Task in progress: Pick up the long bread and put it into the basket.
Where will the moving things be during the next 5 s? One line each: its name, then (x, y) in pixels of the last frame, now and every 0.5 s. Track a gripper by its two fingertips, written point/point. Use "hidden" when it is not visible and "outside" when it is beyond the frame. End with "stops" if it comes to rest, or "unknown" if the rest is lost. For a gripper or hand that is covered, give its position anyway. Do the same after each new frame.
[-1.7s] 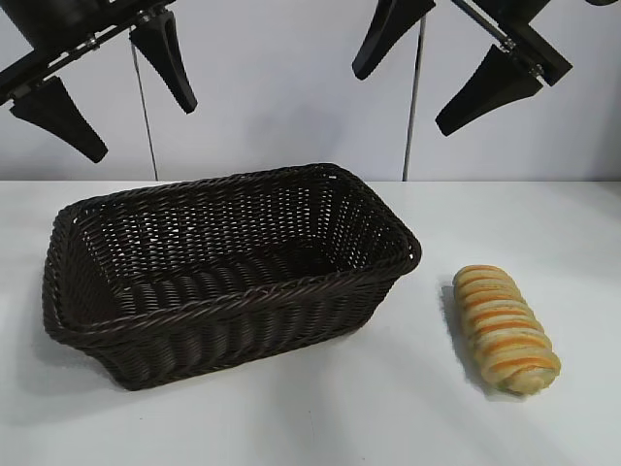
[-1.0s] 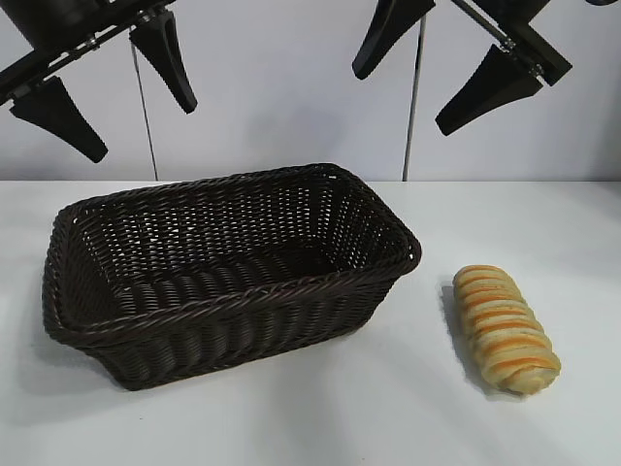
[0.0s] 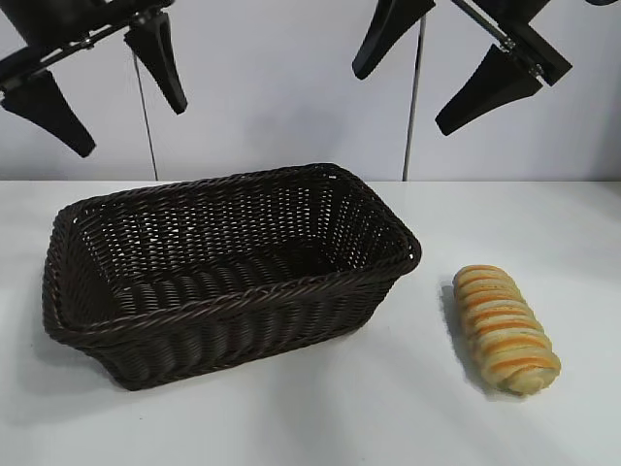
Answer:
dark wicker basket: (227, 273) (227, 273) (227, 273) (227, 273) (227, 273) (226, 267) (213, 223) (201, 189) (196, 237) (192, 261) (189, 262)
left gripper: (88, 152)/(181, 110) (50, 208)/(151, 170) (12, 263)/(120, 230) (17, 286)/(125, 250) (31, 299)/(126, 264) (52, 306)/(127, 273) (51, 241)/(103, 222) (52, 191)/(83, 183) (64, 246)/(96, 237) (61, 276)/(116, 261) (37, 232)/(122, 207)

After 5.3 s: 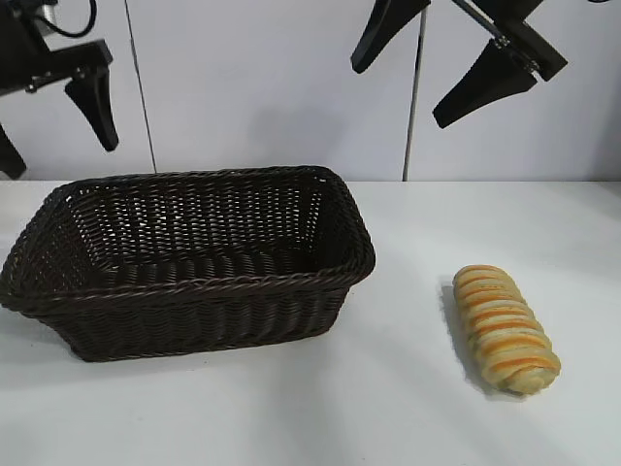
left gripper: (18, 175)/(112, 148) (0, 47)/(51, 25) outside outside outside outside outside outside outside outside outside
right gripper: (356, 70)/(439, 124) (356, 70)/(439, 124) (361, 73)/(443, 124) (365, 77)/(448, 124) (368, 79)/(450, 124) (368, 79)/(450, 125) (368, 80)/(450, 125) (377, 59)/(460, 102) (428, 20)/(518, 50) (504, 110)/(606, 112) (489, 239)/(587, 238)

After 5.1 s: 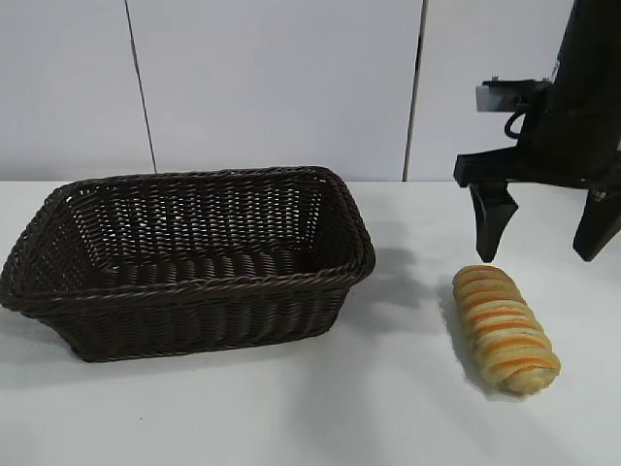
long striped bread: (505, 329) (504, 329) (506, 321) (521, 231) (493, 54) (354, 25) (224, 90) (219, 212) (232, 219) (224, 217) (224, 217)
right gripper: (486, 260)/(584, 258) (465, 300)/(547, 300) (481, 302)/(517, 295) (497, 212)/(530, 204) (467, 32)/(503, 26) (402, 0)/(438, 0) outside (178, 198)/(230, 185) (151, 199)/(248, 184) (144, 166)/(244, 157) outside

